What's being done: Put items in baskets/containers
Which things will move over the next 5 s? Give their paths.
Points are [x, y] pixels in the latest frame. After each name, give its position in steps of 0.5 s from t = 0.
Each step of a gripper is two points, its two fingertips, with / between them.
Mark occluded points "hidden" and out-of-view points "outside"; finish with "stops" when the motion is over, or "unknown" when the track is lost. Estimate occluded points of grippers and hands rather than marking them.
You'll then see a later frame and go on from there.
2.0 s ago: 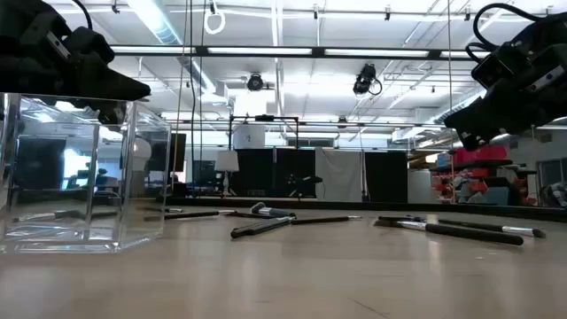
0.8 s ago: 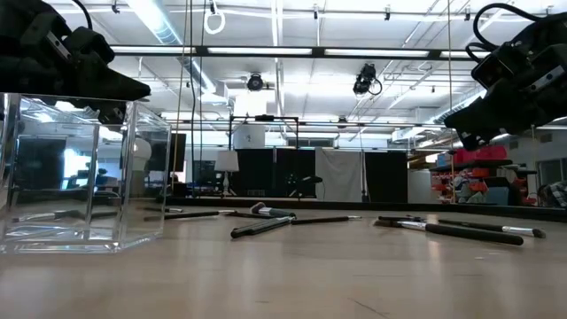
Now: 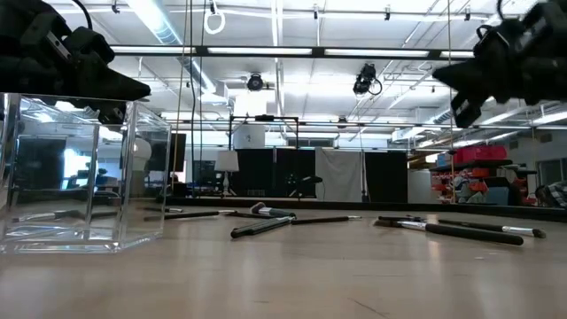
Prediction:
large fluffy powder brush: [273, 212] [273, 212] [273, 212] [273, 212] [274, 212] [278, 212] [279, 169] hidden hidden hidden hidden
robot's left gripper: [148, 93]/[147, 91] [148, 93]/[147, 91] [148, 92]/[147, 91] [150, 92]/[149, 90] [153, 93]/[152, 92] [154, 90]/[153, 89] [154, 74]/[153, 72] [163, 70]/[151, 57] [206, 29]/[189, 22] outside outside
robot's right gripper: [433, 70]/[432, 72] [413, 74]/[413, 76] [380, 125]/[381, 129] [297, 156]/[312, 161] [272, 208]/[285, 207] [283, 224]/[288, 222] [277, 186]/[278, 186] [237, 51]/[237, 53] outside outside outside/[237, 1]

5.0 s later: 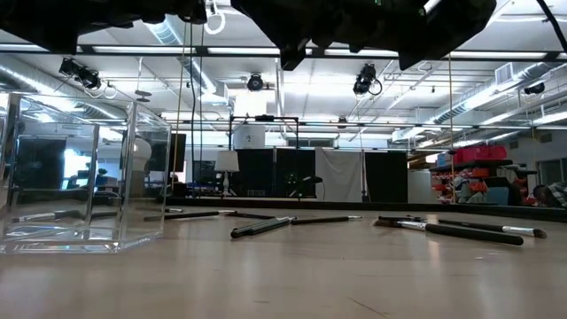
large fluffy powder brush: hidden [229, 7] hidden hidden [1, 77] [3, 106] [7, 137] [8, 144] stops
robot's left gripper: outside outside outside outside outside outside outside outside [208, 104]/[206, 101] [238, 99]/[241, 95] [237, 95]/[239, 91]
robot's right gripper: outside/[237, 1] [273, 80]/[273, 97] [273, 79]/[271, 91] [268, 67]/[266, 78] [266, 61]/[264, 73] [266, 61]/[264, 73] [269, 69]/[267, 80] [328, 136]/[326, 141] [470, 196]/[470, 193] [482, 208]/[491, 206] [486, 236]/[491, 234]

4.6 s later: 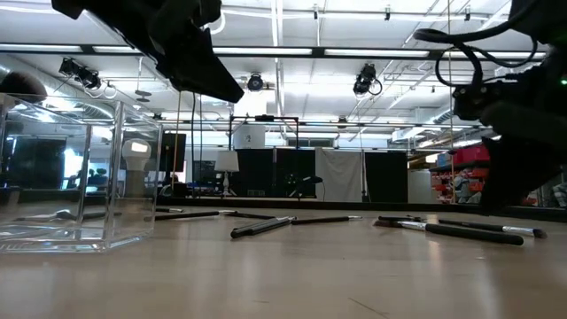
small round-tipped makeup brush: [492, 228] [492, 228] [492, 228] [493, 227] [494, 227] [488, 216] [439, 165] [393, 127] [353, 95] [316, 64] [278, 34]
robot's left gripper: [239, 98]/[241, 93] [237, 95]/[239, 91] [237, 96]/[238, 91] [237, 96]/[238, 91] [237, 96]/[238, 91] [243, 86]/[241, 81] [308, 81]/[305, 75] [350, 117]/[348, 121] [350, 119]/[350, 119] [325, 141]/[325, 141] [276, 40]/[275, 39]
robot's right gripper: [479, 213]/[488, 213] [492, 237]/[495, 235] [493, 243]/[493, 238] [492, 242]/[494, 238] [496, 240]/[496, 239] [491, 222]/[491, 222] [448, 164]/[448, 164] [387, 112]/[387, 112] [383, 110]/[383, 110] [402, 59]/[399, 67] [380, 80]/[385, 96]

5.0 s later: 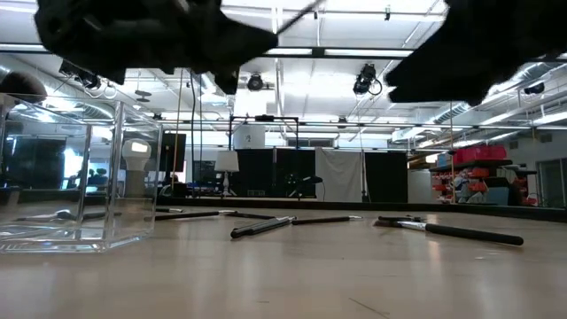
small round-tipped makeup brush: [278, 34] [274, 24] [269, 15] [272, 36] [272, 57] [228, 44] [155, 16] [36, 26] [61, 68] [50, 100] [47, 115]
robot's left gripper: [276, 40]/[275, 39] [270, 21]/[269, 19] [270, 25]/[268, 22] [273, 48]/[264, 32] [288, 60]/[284, 51] [291, 46]/[290, 45] outside [117, 16]/[115, 13] [100, 77]/[98, 73] [77, 119]/[71, 112] [72, 88]/[45, 49]
robot's right gripper: [380, 80]/[385, 96] outside outside [304, 1]/[304, 2] [282, 33]/[282, 34] [281, 33]/[282, 35] outside outside outside stops

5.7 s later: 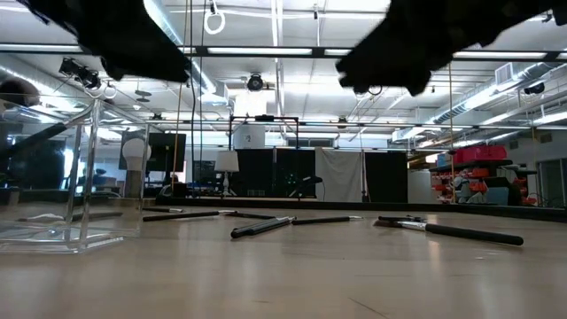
slim black makeup brush: [401, 219] [401, 219] [401, 219] [399, 220] [395, 218] [392, 216] [400, 216] [415, 217] [415, 217] [414, 218] [395, 159]
robot's left gripper: [190, 81]/[192, 70] [225, 113]/[232, 109] [231, 109]/[238, 106] [231, 109]/[238, 107] [231, 109]/[238, 106] [231, 109]/[238, 106] [231, 109]/[238, 106] [231, 109]/[238, 106] [234, 113]/[241, 109] [235, 114]/[241, 110] [233, 106]/[237, 104]
robot's right gripper: [339, 70]/[342, 84] [407, 175]/[426, 186] [399, 189]/[418, 198] [397, 219]/[415, 224] [386, 214]/[406, 219] [380, 214]/[401, 216] [364, 213]/[376, 209] [395, 216]/[405, 210] [405, 231]/[407, 228] [408, 233]/[408, 233] [365, 156]/[365, 156]

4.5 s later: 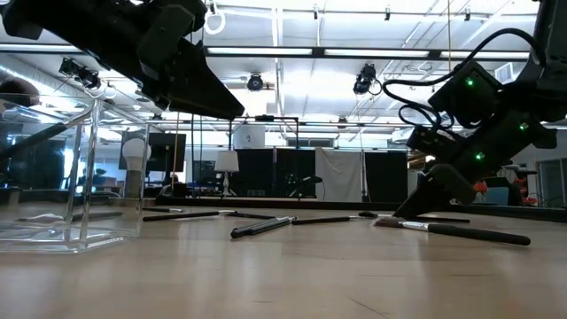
slim black makeup brush: [414, 218] [395, 159] [376, 30] [393, 3] [391, 1] [390, 2] [387, 5] hidden [76, 19] [91, 89] [96, 137]
robot's left gripper: [235, 114]/[241, 110] [233, 106]/[237, 104] [272, 34]/[268, 25] outside outside outside outside outside outside outside [169, 78]/[165, 72]
robot's right gripper: [408, 233]/[408, 233] [365, 156]/[365, 156] [359, 7]/[359, 7] outside outside outside outside outside outside outside outside

